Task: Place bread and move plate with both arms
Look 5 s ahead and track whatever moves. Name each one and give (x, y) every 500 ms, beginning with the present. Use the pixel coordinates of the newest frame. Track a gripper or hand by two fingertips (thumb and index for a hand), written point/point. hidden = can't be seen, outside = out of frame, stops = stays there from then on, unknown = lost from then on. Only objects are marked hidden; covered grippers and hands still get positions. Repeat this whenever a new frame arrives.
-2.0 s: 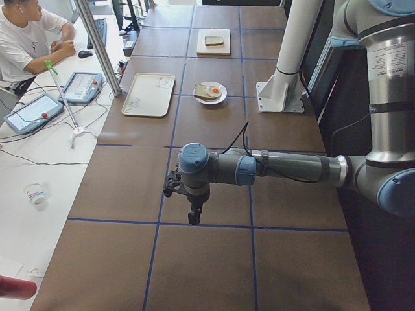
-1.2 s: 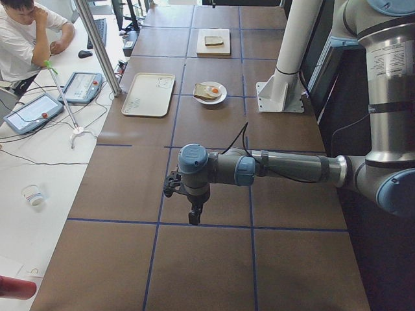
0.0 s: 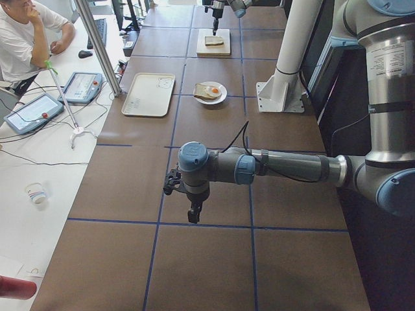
plain bread slice: (214, 41) (214, 41) (214, 41) (214, 41) (212, 41) (209, 40) (200, 47) (201, 62) (203, 78) (205, 88) (206, 88)
robot's right gripper: (215, 40)/(215, 37) (218, 42)/(218, 40) (219, 43)/(218, 41) (219, 43)/(219, 43) (219, 43)/(219, 42) (215, 39)/(215, 39) (202, 45)/(202, 45) (200, 63)/(200, 63) (207, 82)/(208, 82) (212, 85)/(212, 85) (213, 86)/(213, 86)

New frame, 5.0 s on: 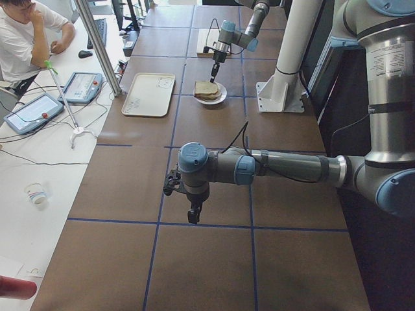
robot's left gripper: (197, 220)/(204, 199) (195, 219)/(203, 198) (187, 214)/(197, 194) (171, 204)/(183, 185) (168, 189)/(181, 170) (183, 157)/(190, 139) (199, 124)/(200, 108) (214, 108)/(213, 93) (218, 107)/(216, 95) (217, 103)/(216, 99) (216, 102)/(216, 100)
robot's right gripper: (213, 86)/(213, 86) (214, 83)/(215, 80) (201, 59)/(203, 54) (198, 33)/(196, 27) (212, 14)/(208, 8) (218, 12)/(215, 6) stops

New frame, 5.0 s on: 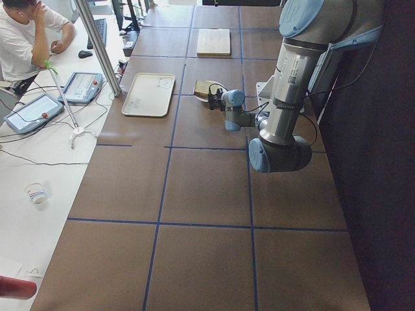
plain bread slice: (206, 87) (191, 84) (176, 81) (163, 83) (151, 88) (140, 92) stops
white round plate: (210, 91) (195, 88) (181, 84) (168, 86) (156, 91) (145, 95) stops
bread slice with fried egg: (206, 91) (192, 88) (177, 85) (164, 87) (152, 91) (141, 95) stops
human hand on the left: (35, 10)/(40, 3) (36, 11)/(41, 4) (38, 13)/(42, 5) (37, 13)/(42, 6) (36, 13)/(40, 6) (35, 12)/(39, 6) (34, 12)/(36, 6) (34, 12)/(34, 6) (32, 11)/(32, 5) (31, 10)/(30, 4) (30, 9)/(29, 3)
robot's left gripper: (216, 102)/(216, 100) (212, 95)/(212, 95) (194, 89)/(194, 88) (166, 94)/(166, 94) (156, 97)/(155, 96) (162, 99)/(156, 90) (166, 110)/(160, 95) (156, 137)/(157, 121) (135, 172)/(146, 157) (142, 207)/(156, 189) (178, 231)/(186, 208)

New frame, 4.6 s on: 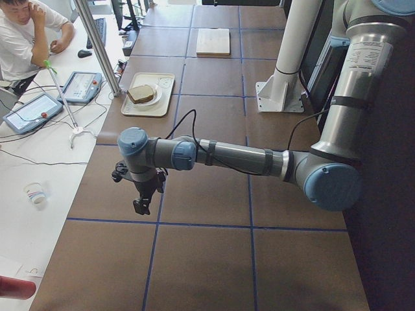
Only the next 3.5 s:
human hand on the left: (30, 10)/(30, 3) (30, 9)/(29, 3) (30, 9)/(28, 2) (30, 8)/(28, 1) (29, 9)/(28, 2) (29, 10)/(28, 3) (32, 11)/(33, 5) (37, 12)/(40, 6)
robot's left gripper: (150, 214)/(162, 194) (181, 233)/(189, 209) (185, 234)/(192, 210) (187, 232)/(194, 208) stops

